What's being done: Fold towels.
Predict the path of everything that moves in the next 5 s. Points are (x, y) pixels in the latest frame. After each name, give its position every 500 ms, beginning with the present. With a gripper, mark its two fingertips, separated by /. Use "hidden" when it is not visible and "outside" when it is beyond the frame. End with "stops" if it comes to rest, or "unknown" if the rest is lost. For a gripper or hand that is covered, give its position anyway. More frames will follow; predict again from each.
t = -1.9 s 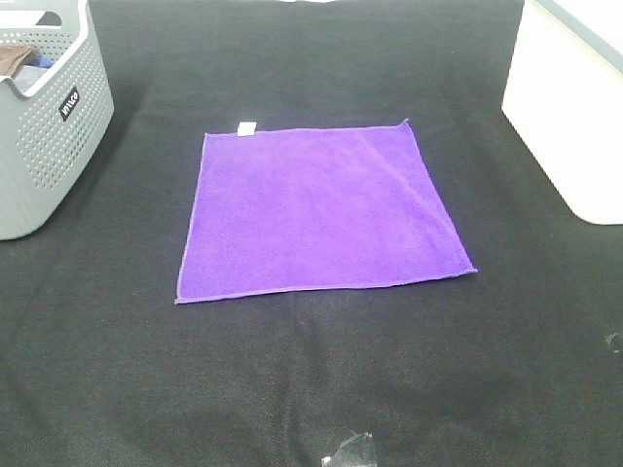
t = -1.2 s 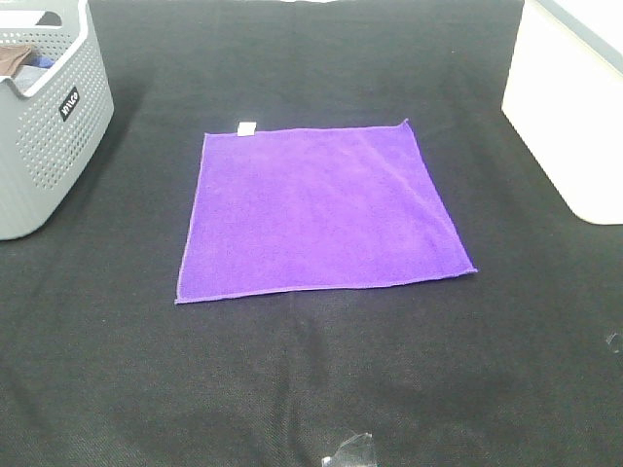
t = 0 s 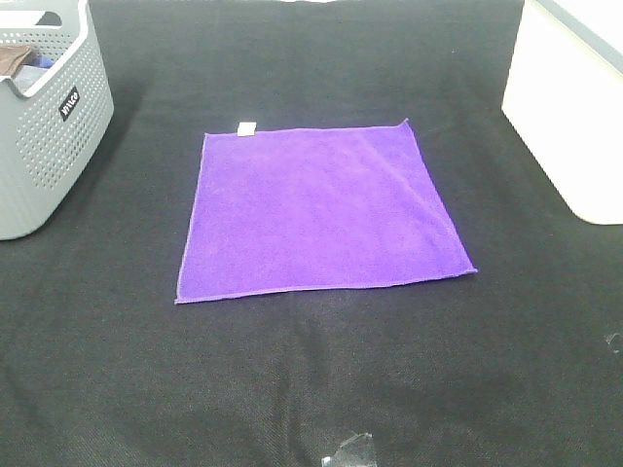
left gripper: outside outside outside outside outside outside (46, 225)/(138, 213) (66, 248)/(155, 237) (97, 262)/(178, 244) (108, 263)/(185, 245) (122, 264)/(196, 247)
right gripper: outside outside outside outside outside (566, 183)/(621, 193) (505, 191)/(579, 205) (463, 211)/(539, 230) (431, 244)/(502, 258) (425, 245)/(493, 257) (416, 240)/(483, 252)

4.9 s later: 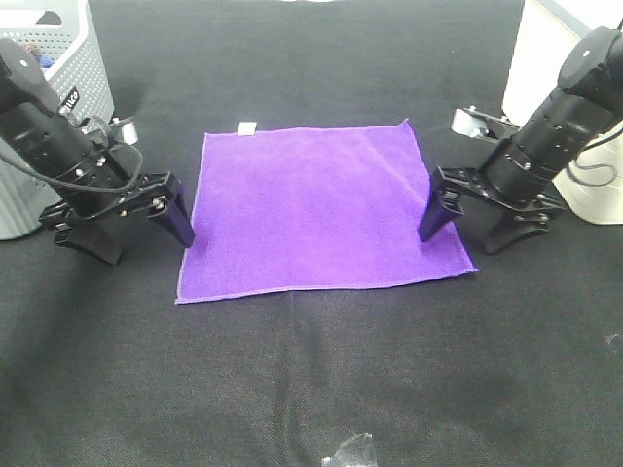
purple towel: (317, 211) (317, 211) (318, 211) (317, 212) (313, 213) (309, 203) (308, 191) (309, 172) (309, 157) (310, 161) (310, 164)
left gripper: (115, 263)/(190, 245) (166, 271)/(232, 262) (196, 277)/(231, 274) (217, 283)/(227, 284) (203, 280)/(212, 282) (190, 248)/(198, 250) (190, 212)/(199, 213) (204, 163)/(212, 164) (210, 136)/(218, 137) (214, 140)/(222, 141) (193, 138)/(228, 139)
right gripper: (422, 240)/(489, 253) (381, 240)/(450, 246) (384, 248)/(423, 248) (389, 257)/(403, 251) (401, 262)/(411, 257) (404, 240)/(414, 236) (405, 199)/(415, 194) (404, 140)/(413, 137) (404, 122)/(413, 119) (404, 138)/(413, 136) (399, 139)/(427, 139)

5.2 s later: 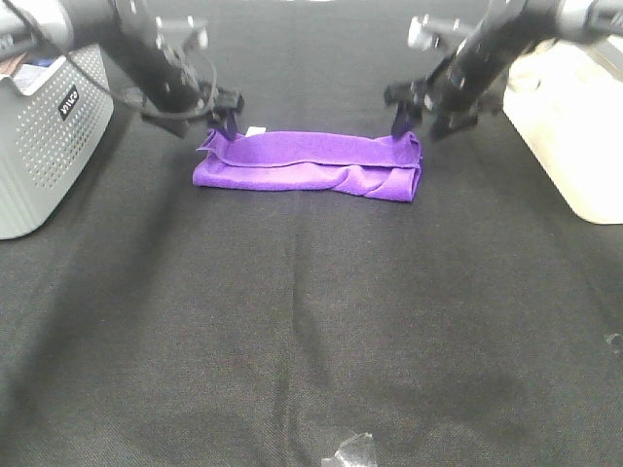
purple towel: (310, 164) (310, 164) (310, 164) (313, 164) (319, 165) (308, 166) (297, 167) (318, 167) (334, 168) (344, 168) (354, 169)
left gripper: (181, 136)/(232, 138) (164, 159)/(216, 154) (176, 171)/(221, 159) (198, 171)/(246, 159) (225, 169)/(261, 163) (222, 166)/(232, 166) (222, 158)/(231, 157) (290, 150)/(299, 147) (316, 134)/(332, 131) (305, 111)/(335, 110) (293, 88)/(339, 88)
right gripper: (395, 136)/(435, 137) (400, 131)/(439, 134) (401, 131)/(441, 136) (401, 133)/(441, 139) (401, 134)/(442, 140) (401, 135)/(442, 140) (405, 123)/(447, 128) (416, 92)/(459, 97) (423, 67)/(468, 72) (429, 45)/(474, 51) (434, 24)/(480, 30)

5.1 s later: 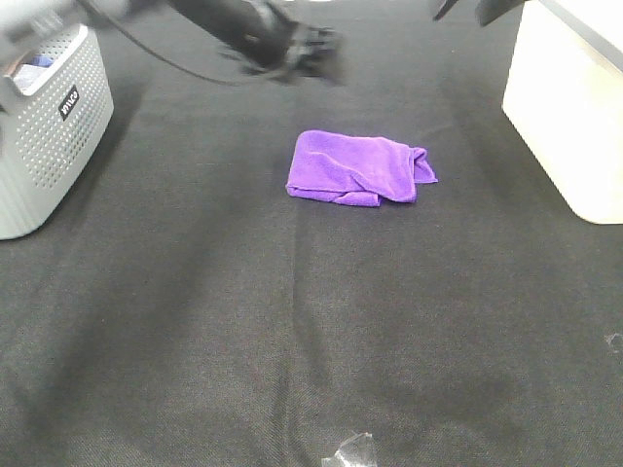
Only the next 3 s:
left gripper: (290, 82)/(340, 83) (184, 70)/(246, 84) outside outside outside outside outside

